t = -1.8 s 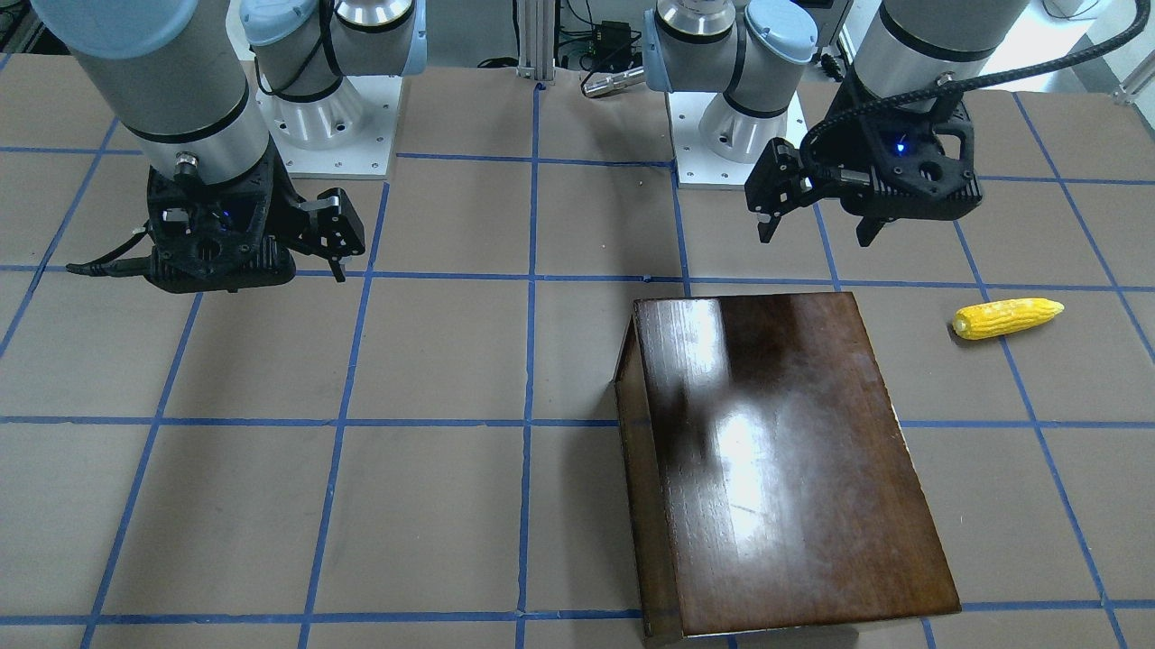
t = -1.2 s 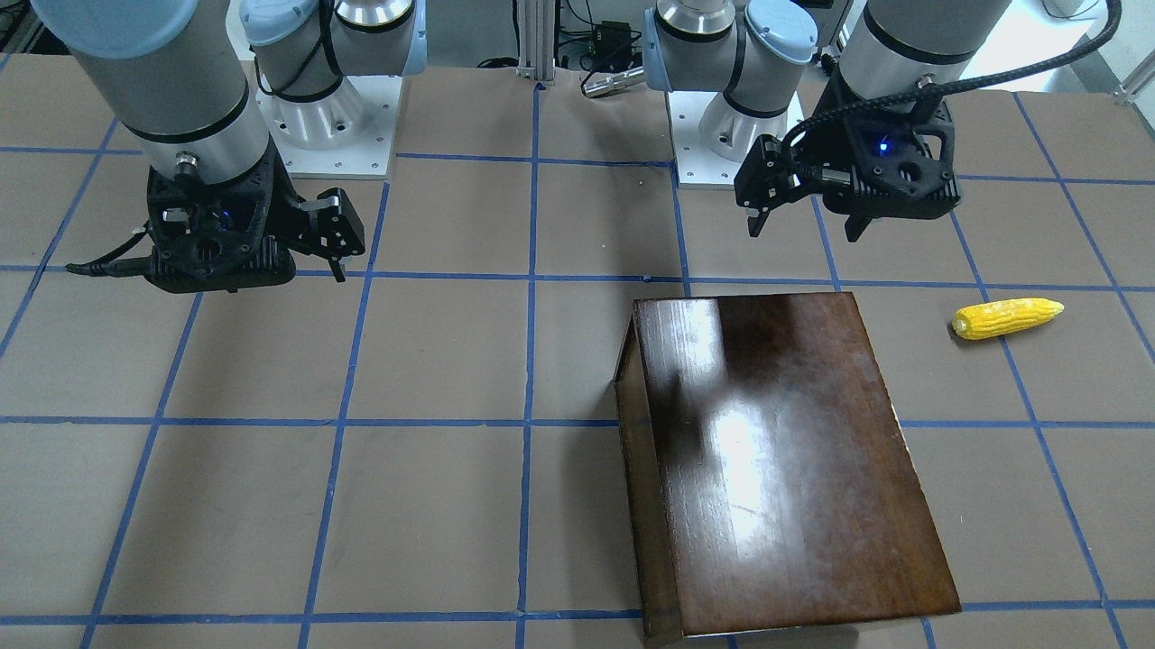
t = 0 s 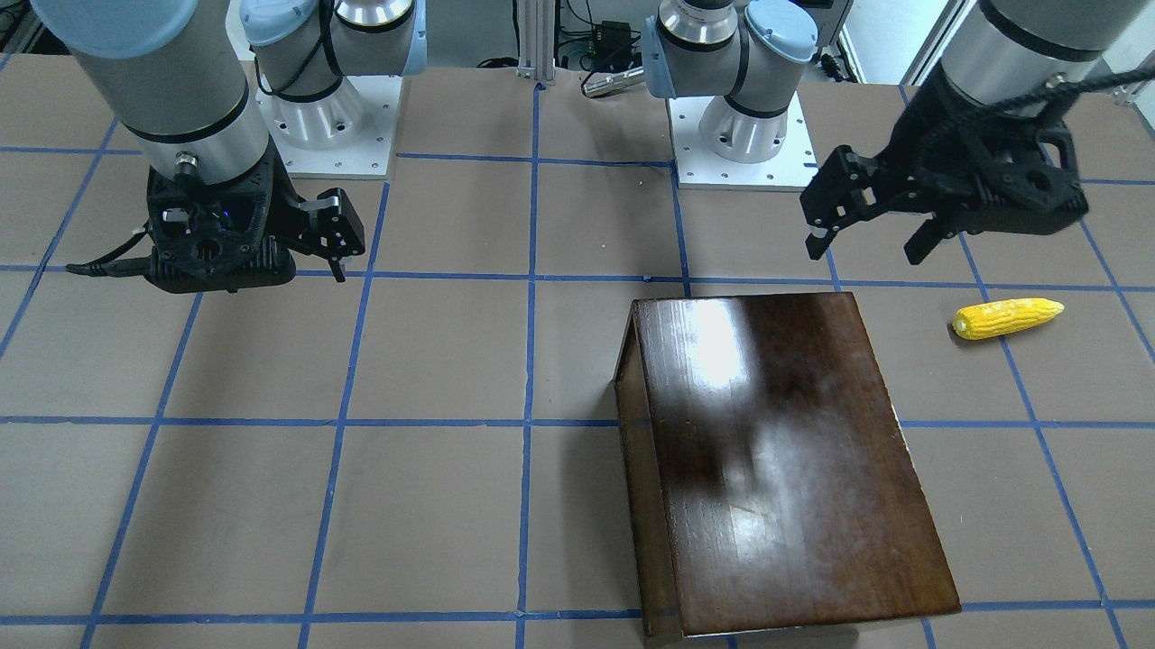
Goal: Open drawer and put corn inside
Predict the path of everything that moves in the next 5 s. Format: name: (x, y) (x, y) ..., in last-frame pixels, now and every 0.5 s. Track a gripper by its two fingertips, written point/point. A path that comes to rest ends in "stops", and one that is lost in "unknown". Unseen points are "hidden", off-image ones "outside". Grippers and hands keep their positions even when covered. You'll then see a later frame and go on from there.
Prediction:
robot's left gripper: (900, 257)/(810, 252) (985, 313)/(908, 307) (995, 370)/(933, 360) (968, 408)/(913, 400) (945, 427)/(895, 420) (929, 436)/(883, 430) (924, 438)/(879, 433) (926, 441)/(880, 435) (931, 442)/(884, 437) (946, 443)/(896, 438) (956, 445)/(903, 440)

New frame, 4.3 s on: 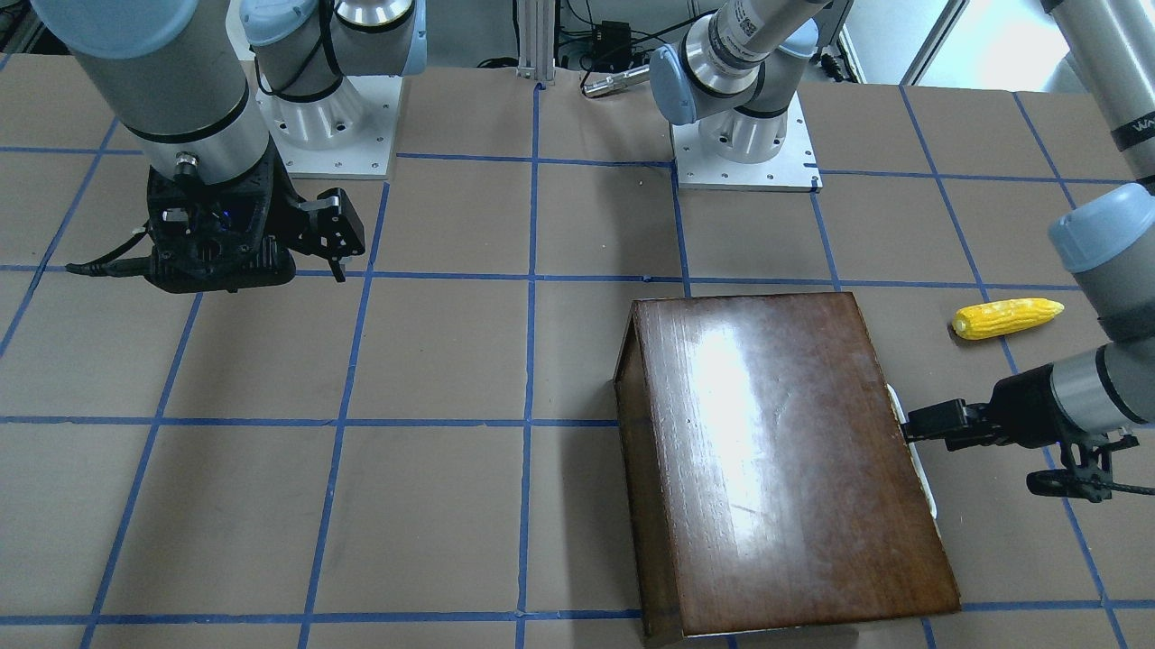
wooden drawer: (816, 451) (826, 451) (841, 451) (856, 451) (870, 451) (880, 451) (893, 451) (902, 451) stops
robot's left gripper: (940, 442)/(891, 437) (954, 444)/(902, 440) (961, 444)/(909, 440) (978, 440)/(928, 438) (995, 434)/(948, 434) (1012, 432)/(965, 431) (1024, 428)/(979, 428) (1039, 420)/(992, 420) (1110, 386)/(1045, 373) (1113, 342)/(1051, 307) (1082, 337)/(1032, 287)

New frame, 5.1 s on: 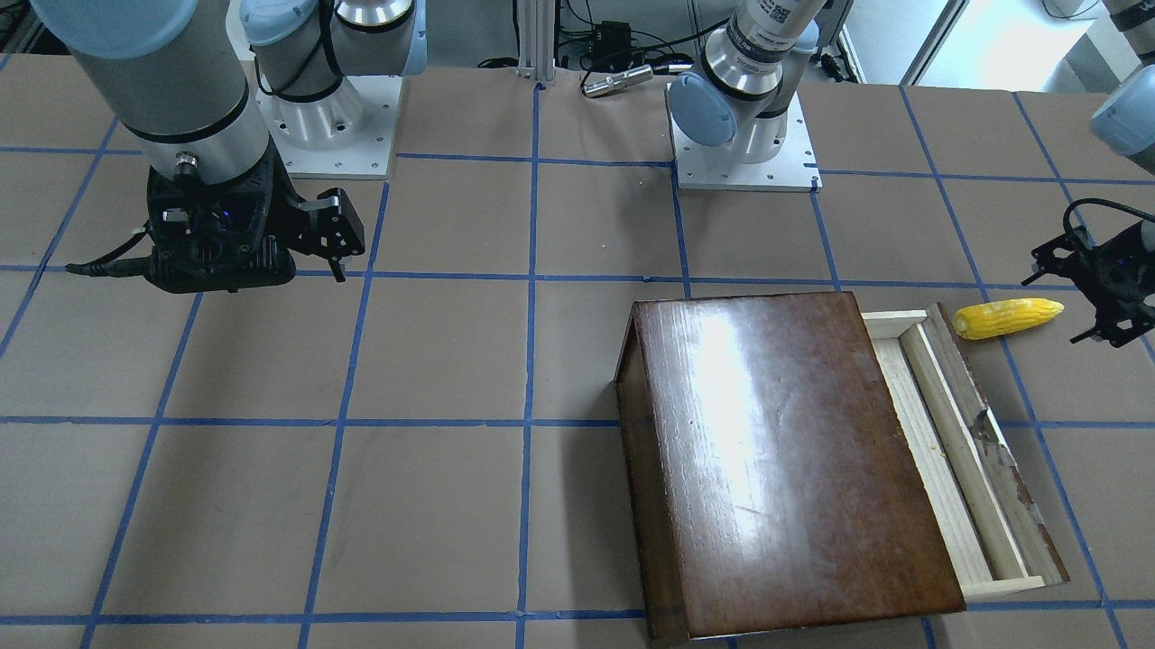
yellow corn cob: (1005, 319) (1005, 319) (1005, 319) (1005, 319) (1005, 319) (1010, 321) (1051, 332) (1092, 344) (1083, 354) (1060, 370) (1014, 399)
robot's left gripper: (1068, 337)/(1024, 286) (1034, 330)/(1003, 280) (1018, 335)/(993, 285) (1012, 341)/(988, 292) (1001, 346)/(978, 301) (992, 341)/(981, 319) (1028, 349)/(1016, 334) (1090, 359)/(1072, 344) (1108, 377)/(1084, 367) (1045, 400)/(1023, 398) (1007, 429)/(987, 430)

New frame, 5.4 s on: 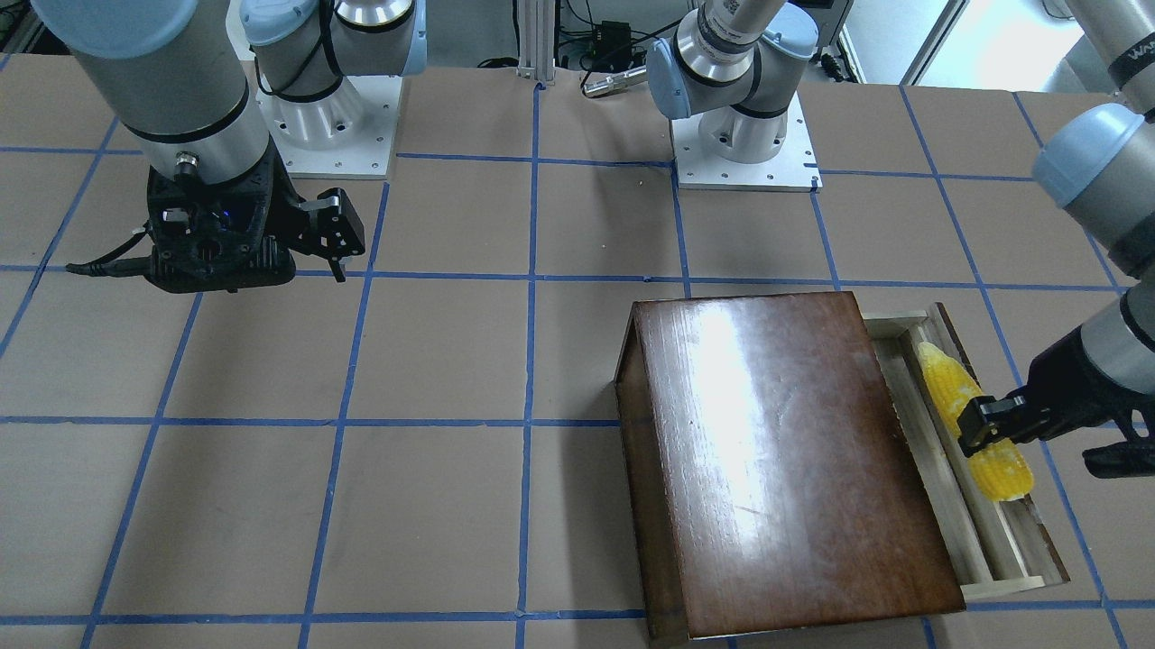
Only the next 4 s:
yellow corn cob: (975, 424) (965, 438) (955, 453) (947, 463) stops
robot's left gripper: (980, 448)/(960, 449) (960, 454)/(940, 454) (986, 450)/(922, 450) (993, 441)/(920, 440) (950, 381)/(871, 375) (860, 297)/(774, 288) (833, 227)/(745, 216) (836, 215)/(747, 204) (836, 207)/(747, 196)

